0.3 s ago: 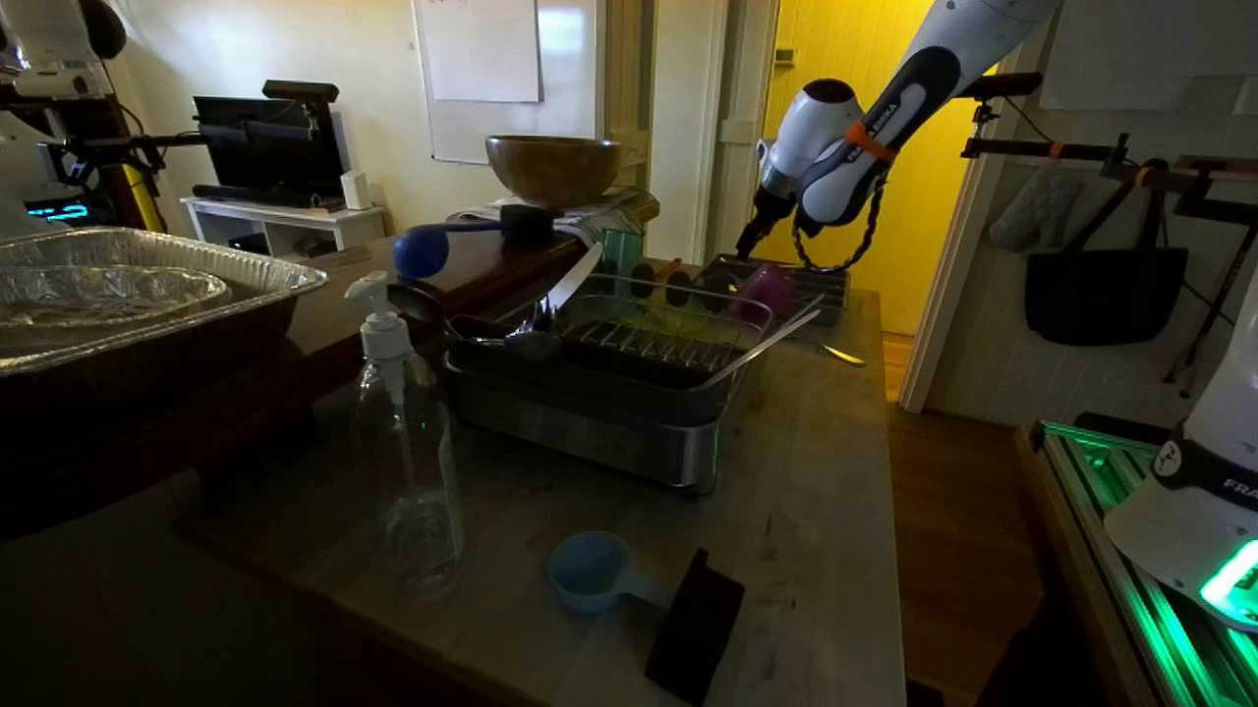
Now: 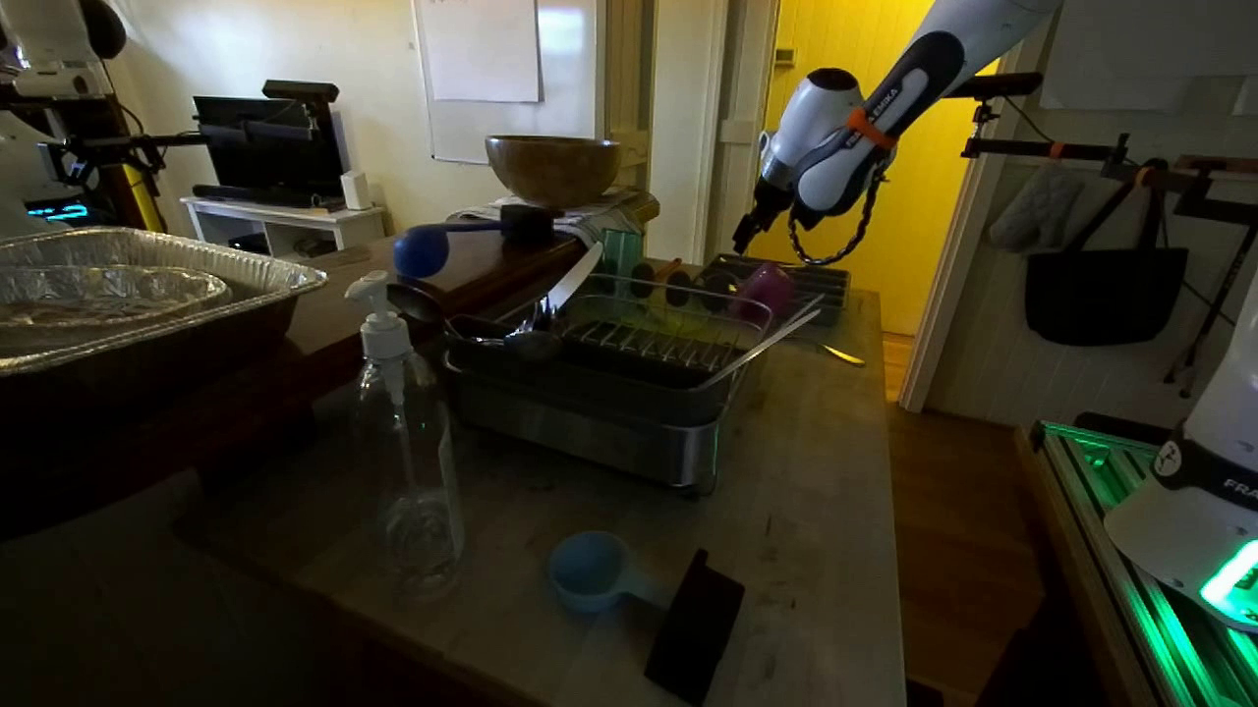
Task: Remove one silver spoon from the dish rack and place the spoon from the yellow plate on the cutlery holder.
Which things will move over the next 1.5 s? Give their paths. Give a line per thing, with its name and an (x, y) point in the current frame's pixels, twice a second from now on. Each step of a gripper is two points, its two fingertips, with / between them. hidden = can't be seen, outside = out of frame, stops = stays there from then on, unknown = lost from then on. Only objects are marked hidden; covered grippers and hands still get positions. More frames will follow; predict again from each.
gripper: (761, 230)/(738, 252) (761, 223)/(734, 239) (764, 221)/(734, 228) (780, 207)/(754, 214)

